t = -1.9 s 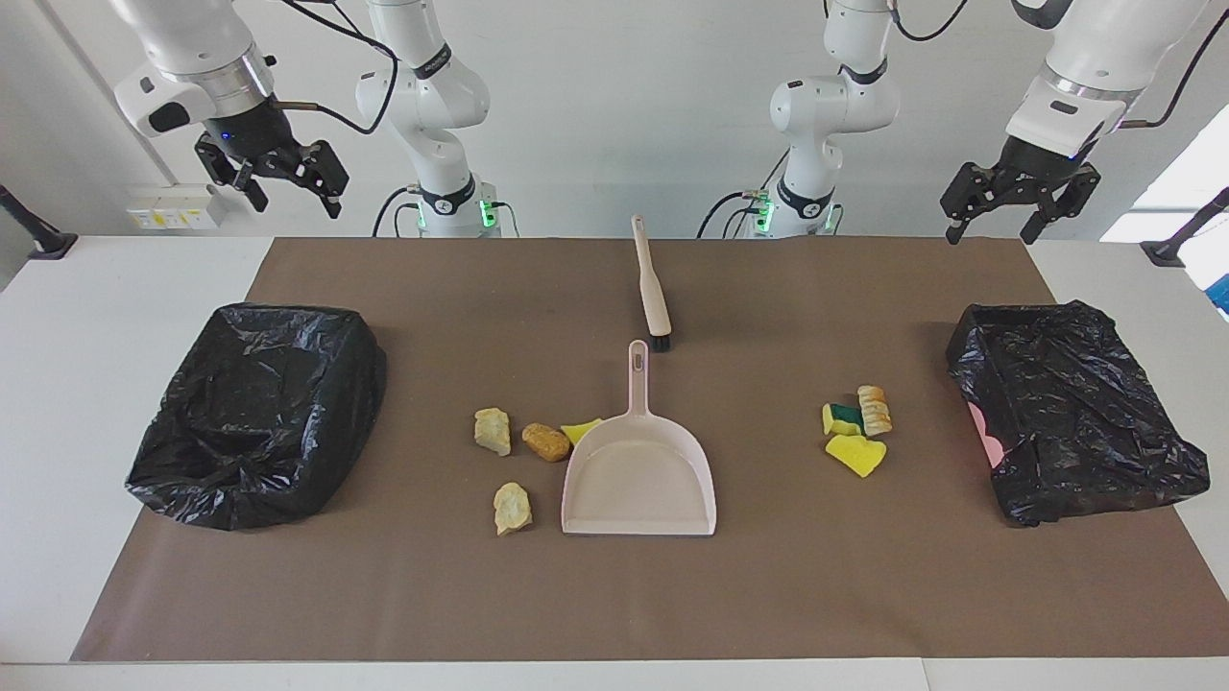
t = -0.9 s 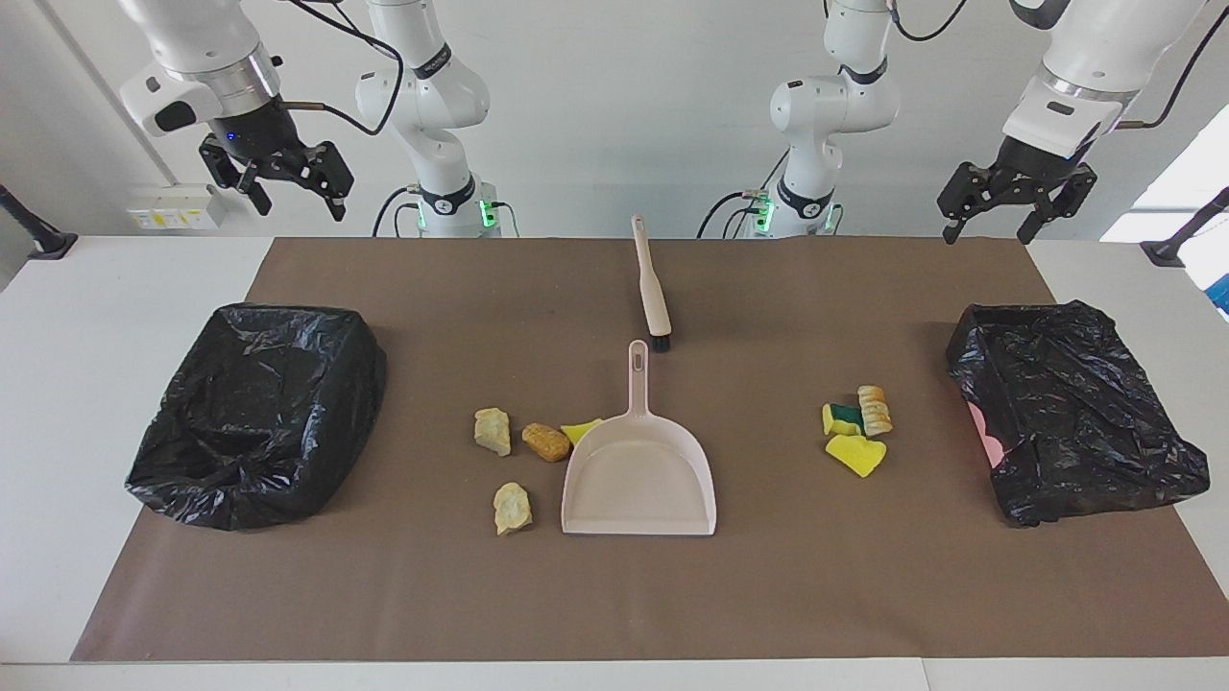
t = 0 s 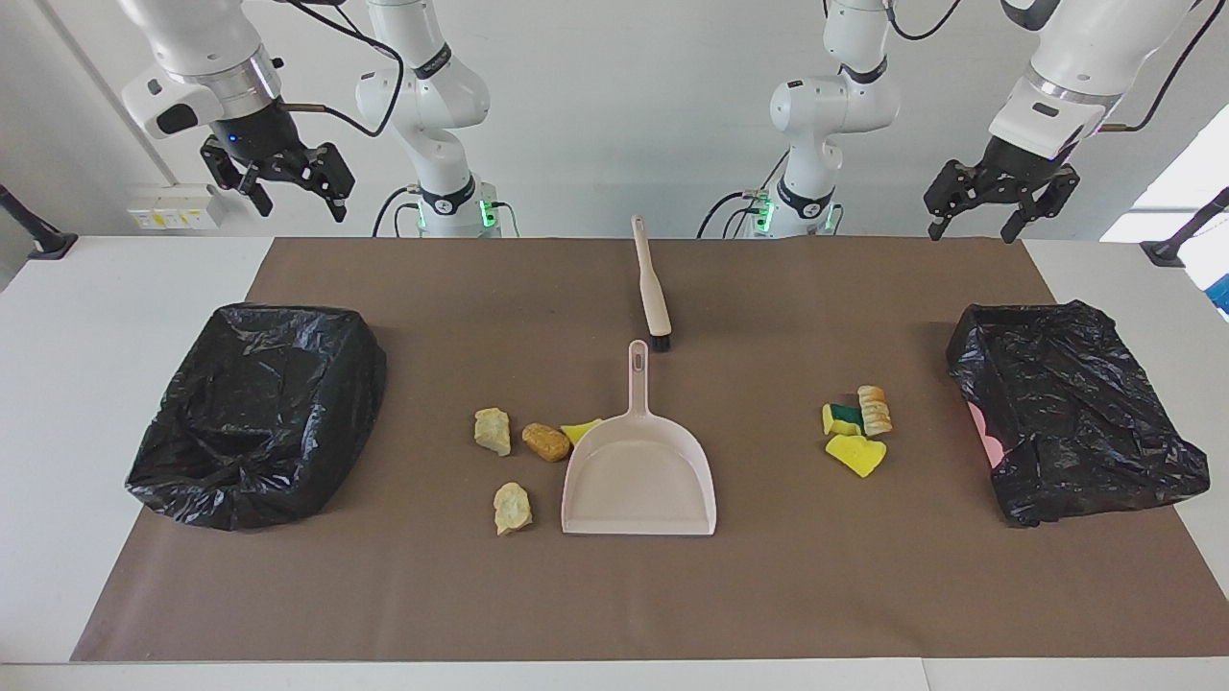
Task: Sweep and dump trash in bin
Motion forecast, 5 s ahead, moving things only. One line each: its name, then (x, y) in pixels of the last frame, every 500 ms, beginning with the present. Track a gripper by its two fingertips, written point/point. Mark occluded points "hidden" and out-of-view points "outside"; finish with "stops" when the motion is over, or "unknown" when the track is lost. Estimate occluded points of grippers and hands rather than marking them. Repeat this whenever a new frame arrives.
pink dustpan: (638, 461) (638, 461) (638, 461) (638, 461) (638, 461) (638, 461) (638, 461) (638, 461) (646, 460) (647, 449) (642, 433)
beige hand brush: (651, 290) (651, 290) (651, 290) (651, 290) (651, 290) (651, 290) hidden hidden hidden (731, 273) (795, 284)
robot's left gripper: (811, 230)/(872, 233) (716, 229)/(771, 232) (642, 246)/(690, 247) (608, 247)/(652, 247) (609, 250)/(652, 250) (616, 252)/(655, 251) (633, 254)/(646, 254) (645, 248)/(658, 247) (671, 225)/(683, 225) (722, 208)/(736, 207) (802, 246)/(815, 244)
robot's right gripper: (272, 213)/(340, 218) (292, 223)/(361, 226) (333, 270)/(403, 269) (418, 330)/(485, 324) (523, 367)/(584, 363) (591, 383)/(647, 377) (612, 383)/(662, 377) (622, 383)/(645, 381) (627, 380)/(645, 378) (588, 363)/(606, 356) (565, 367)/(577, 353)

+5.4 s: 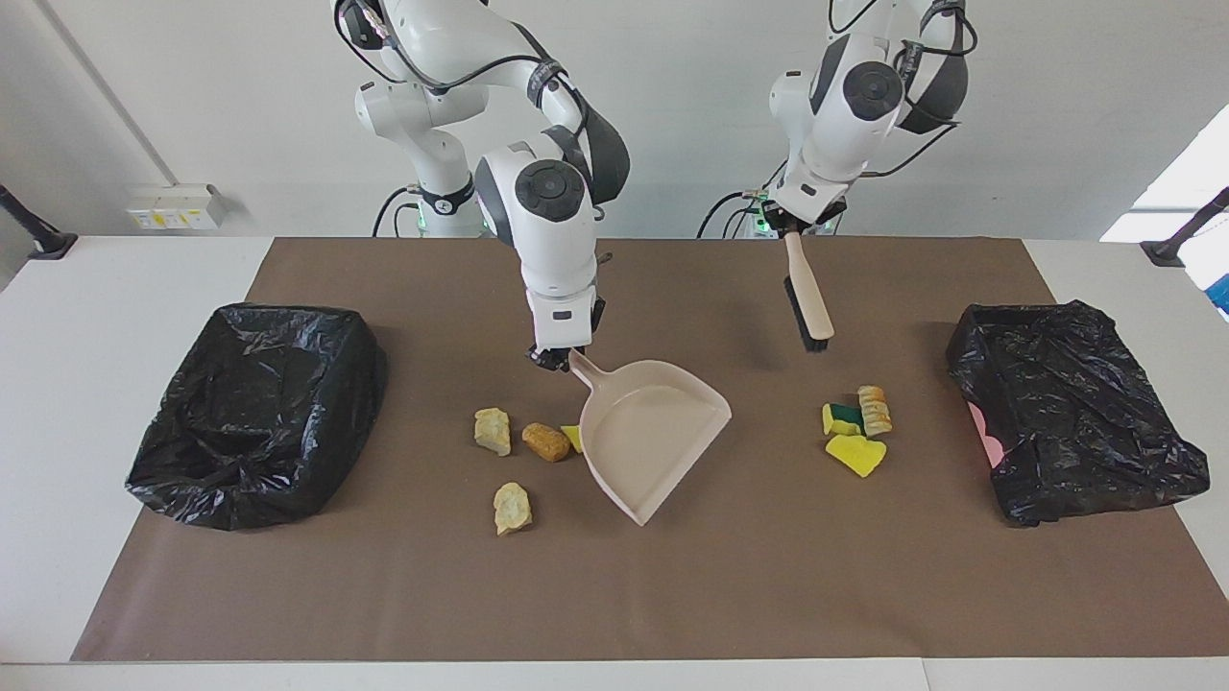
pink dustpan: (645, 428) (664, 372) (664, 374) (668, 376) (668, 376) (661, 386) (649, 390) (598, 379) (511, 357) (395, 335) (333, 322)
beige hand brush: (806, 288) (940, 382) (892, 414) (814, 406) (740, 376) (728, 341) (753, 322) (743, 293) (701, 287) (682, 297) (680, 299)
large yellow sponge piece: (855, 455) (854, 455) (851, 457) (779, 447) (699, 416) (673, 416) (658, 420) (609, 411) (524, 390) (410, 366) (348, 354)
green and yellow sponge piece: (841, 418) (841, 419) (832, 420) (758, 412) (678, 391) (650, 391) (634, 395) (582, 384) (496, 366) (381, 347) (319, 337)
striped bread roll: (874, 409) (873, 409) (863, 411) (787, 402) (710, 376) (682, 375) (669, 377) (621, 366) (536, 343) (423, 318) (361, 307)
robot's left gripper: (884, 289)/(899, 287) (916, 329)/(932, 328) (874, 363)/(889, 364) (808, 357)/(822, 358) (731, 324)/(744, 326) (713, 289)/(726, 292) (760, 265)/(775, 267) (728, 232)/(742, 233) (679, 246)/(692, 246) (665, 259)/(677, 259) (661, 259)/(679, 259)
robot's right gripper: (576, 358)/(583, 342) (588, 349)/(593, 334) (589, 359)/(592, 345) (592, 364)/(594, 349) (592, 365)/(595, 350) (590, 367)/(593, 352) (565, 371)/(569, 356) (495, 361)/(500, 344) (396, 350)/(400, 332) (288, 343)/(290, 325) (174, 324)/(177, 306)

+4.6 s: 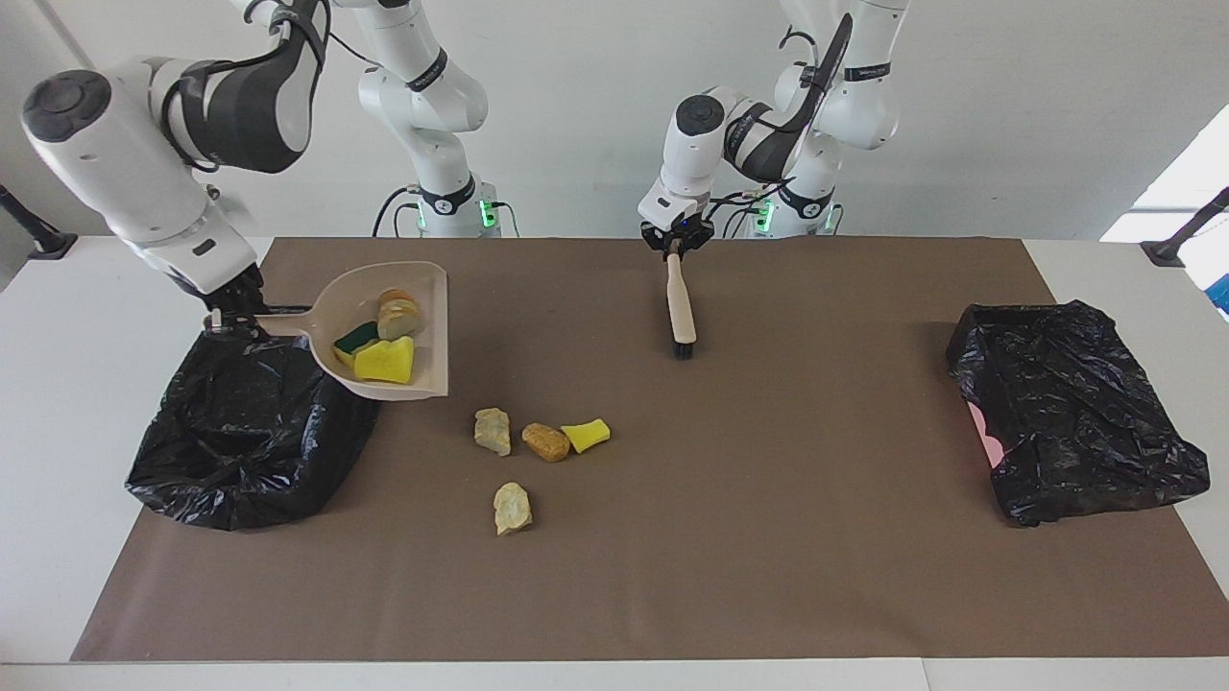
pink dustpan: (369, 330) (323, 320) (217, 343) (206, 352) (200, 350) (178, 338) (155, 320) (196, 330) (261, 352) (314, 357) (462, 389)
large yellow sponge piece: (384, 361) (338, 352) (237, 380) (240, 391) (258, 388) (272, 389) (275, 390) (275, 390) hidden (275, 390) (275, 390)
green and yellow sponge piece: (355, 344) (310, 335) (210, 352) (214, 362) (230, 361) (283, 354) (293, 355) (294, 355) hidden hidden (294, 355)
striped bread roll: (397, 313) (352, 306) (263, 334) (267, 350) (316, 364) (320, 365) (321, 365) (321, 365) hidden hidden (321, 365)
robot's left gripper: (664, 259)/(677, 259) (657, 259)/(683, 259) (680, 276)/(726, 272) (771, 284)/(821, 282) (861, 292)/(915, 289) (937, 266)/(999, 261) (964, 262)/(1032, 256) (966, 263)/(1033, 257) (954, 257)/(1018, 256) (960, 239)/(1026, 237) (969, 235)/(1034, 233)
robot's right gripper: (263, 339)/(266, 321) (148, 324)/(152, 306) (82, 325)/(89, 306) (86, 320)/(95, 302) (93, 322)/(97, 302) (68, 304)/(71, 284) (36, 266)/(41, 246) (76, 281)/(82, 263) (155, 314)/(165, 298) (264, 317)/(277, 303) (389, 327)/(404, 315)

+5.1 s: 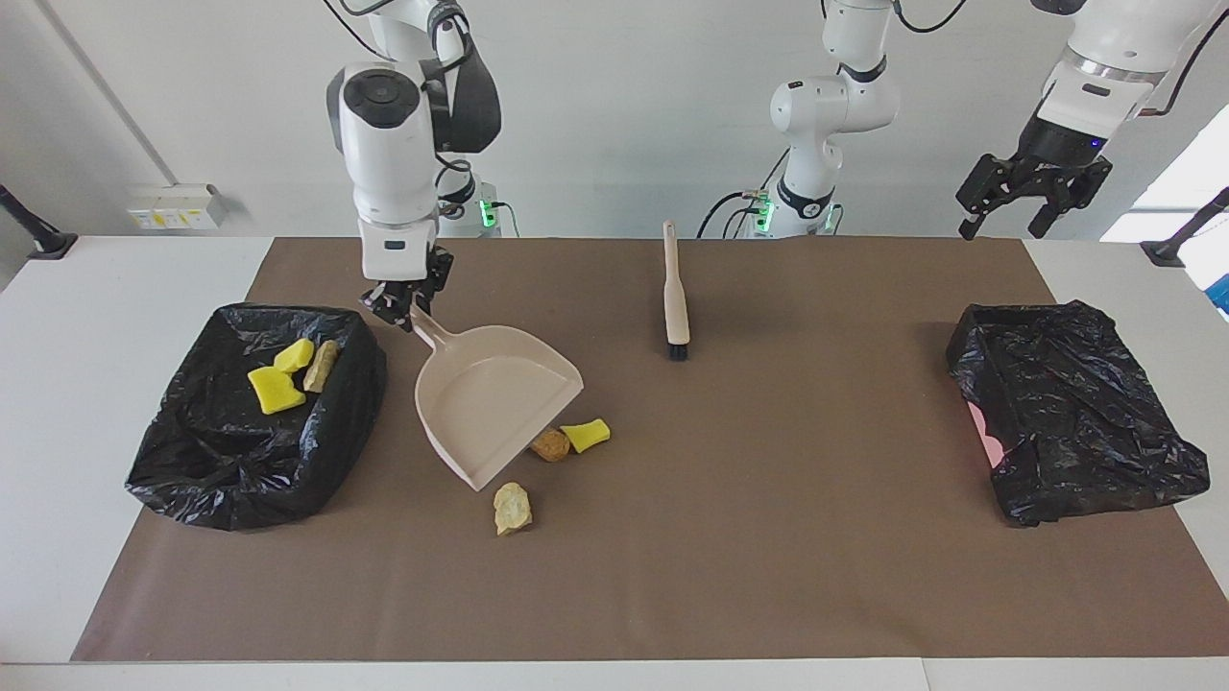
pink dustpan: (488, 395) (582, 412) (651, 424) (664, 459) stops
beige hand brush: (674, 296) (674, 296) (674, 296) hidden hidden (674, 296) (674, 296) (674, 296) (667, 297) (660, 293) (565, 300)
robot's left gripper: (970, 235)/(1035, 233) (972, 234)/(1039, 234) (977, 234)/(1045, 233) (978, 234)/(1046, 233) (977, 234)/(1045, 233) (976, 234)/(1044, 233) (974, 233)/(1042, 233) (968, 236)/(1035, 235) (968, 236)/(1035, 235) (964, 258)/(1032, 258) (847, 335)/(912, 341)
robot's right gripper: (406, 328)/(422, 316) (527, 329)/(545, 323) (630, 343)/(648, 341) (655, 381)/(672, 381) (638, 372)/(684, 371) (656, 312)/(706, 310) (657, 260)/(703, 262) (647, 254)/(691, 256) (662, 258)/(675, 258) (648, 237)/(662, 238) (571, 231)/(586, 234)

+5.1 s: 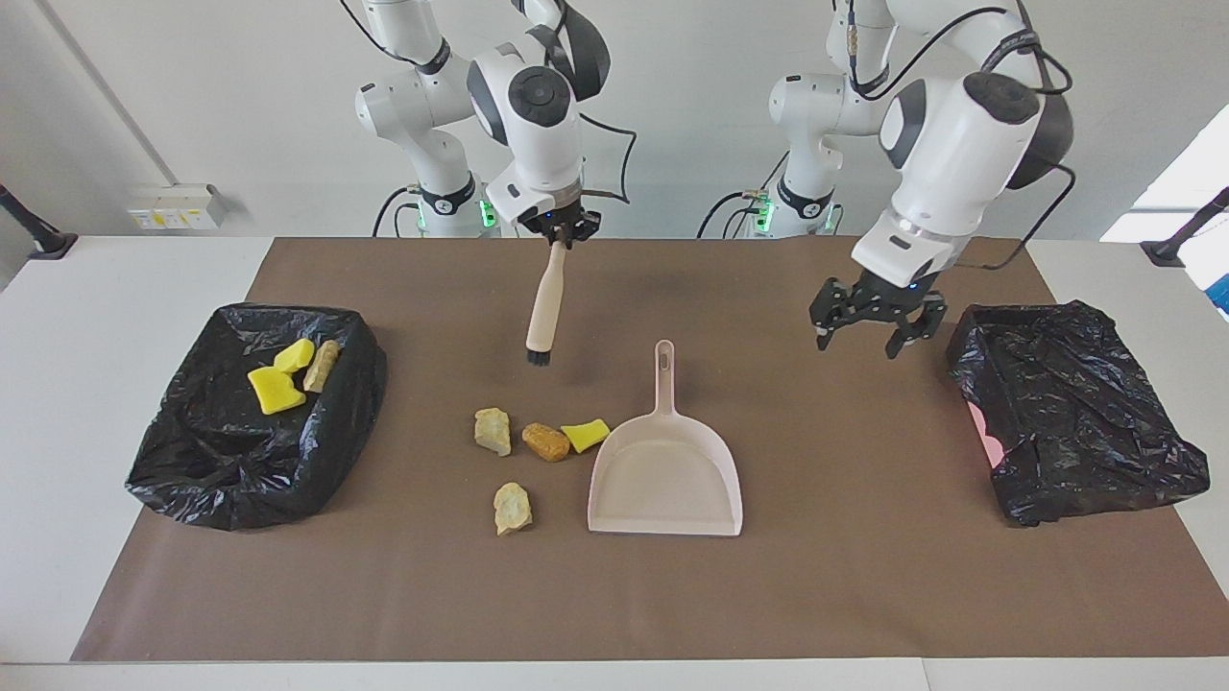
pink dustpan: (664, 461) (664, 461) (664, 461) (664, 461) (664, 461) (669, 460) (691, 453) (717, 434) (727, 425) (728, 423) (720, 413)
beige hand brush: (547, 301) (510, 330) (462, 380) (449, 421) (458, 437) (486, 443) (517, 433) (496, 442) (483, 469) (522, 471) (580, 440)
small yellow sponge wedge: (586, 434) (586, 434) (586, 434) (586, 434) (586, 434) (590, 434) (601, 436) (601, 436) (601, 436) (602, 436) (620, 420)
brown nugget: (545, 441) (545, 441) (545, 441) (545, 441) (545, 441) (549, 439) (559, 434) (559, 434) (559, 434) (561, 431) (581, 409)
pale bread chunk: (492, 430) (492, 430) (492, 430) (492, 430) (492, 430) (502, 424) (522, 409) stops
pale bread chunk: (511, 507) (511, 507) (511, 507) (511, 507) (511, 507) (520, 507) (538, 509) (539, 508) (544, 505) (571, 488) (626, 449)
robot's left gripper: (829, 344)/(892, 351) (680, 387)/(734, 394) (654, 377)/(707, 384) (651, 377)/(703, 385) (652, 378)/(688, 383) (668, 379)/(685, 382) (733, 360)/(749, 367) (776, 352)/(790, 363) (785, 350)/(799, 361) (795, 355)/(807, 368) (787, 353)/(797, 366)
robot's right gripper: (559, 240)/(573, 242) (488, 293)/(503, 293) (447, 335)/(462, 334) (432, 373)/(447, 370) (443, 397)/(458, 394) (470, 392)/(483, 386) (472, 391)/(485, 383) (437, 403)/(452, 395) (429, 442)/(443, 434) (488, 424)/(500, 415) (549, 386)/(559, 376)

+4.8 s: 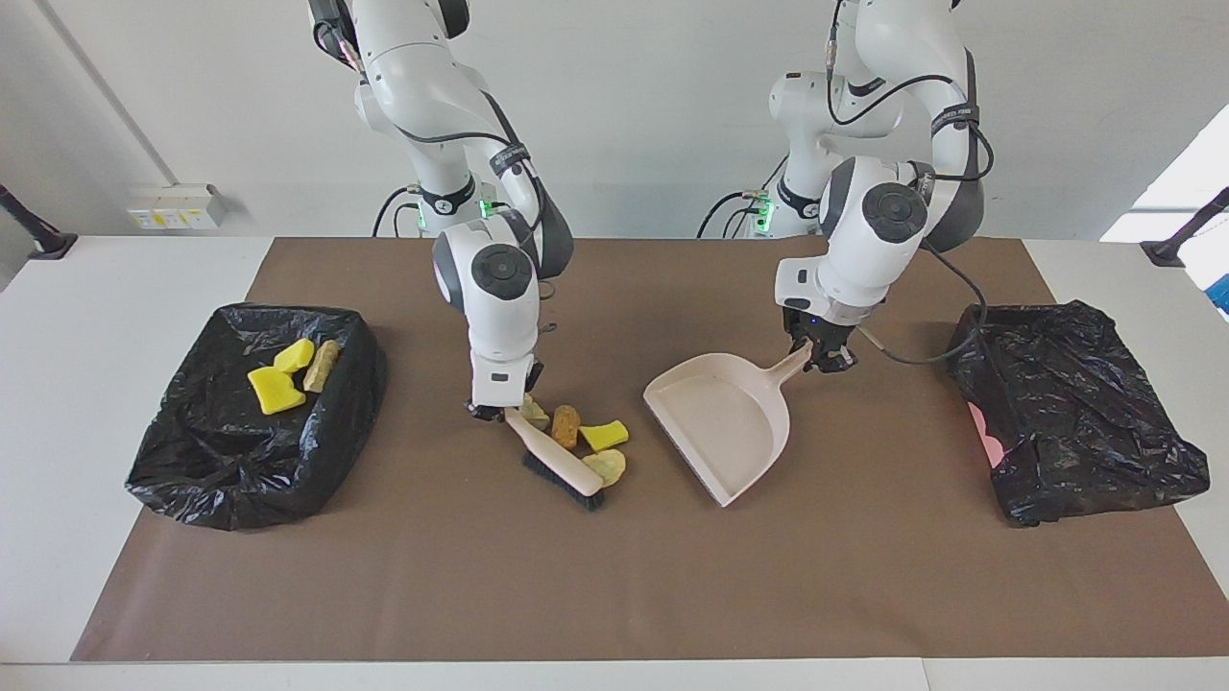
pink dustpan: (726, 418) (714, 407) (707, 403) stops
beige hand brush: (553, 457) (606, 422) (627, 395) (558, 396) (457, 408) (472, 391) (492, 385) (544, 358) (563, 342) (572, 337) (597, 347)
small yellow sponge wedge: (603, 436) (636, 403) (650, 379) (656, 368) (655, 369) (658, 363) stops
brown nugget: (565, 428) (597, 390) (599, 367) (599, 355) (599, 355) (599, 355) (599, 355) (599, 355) (599, 355) (602, 356) (623, 362)
pale bread chunk: (528, 411) (522, 411) (522, 411) (522, 411) (522, 411) (522, 411) (527, 411) (562, 406) (571, 404) (572, 403) (581, 414)
pale bread chunk: (601, 468) (651, 428) (682, 393) (697, 376) stops
robot's left gripper: (797, 354)/(808, 368) (781, 350)/(790, 364) stops
robot's right gripper: (531, 402)/(542, 392) (575, 370)/(586, 361) (610, 339)/(622, 330) (502, 347)/(517, 340) (440, 349)/(455, 348) (468, 336)/(483, 337) (526, 326)/(540, 327) (554, 311)/(567, 313) (586, 285)/(598, 289) (608, 291)/(620, 297) (638, 309)/(651, 312)

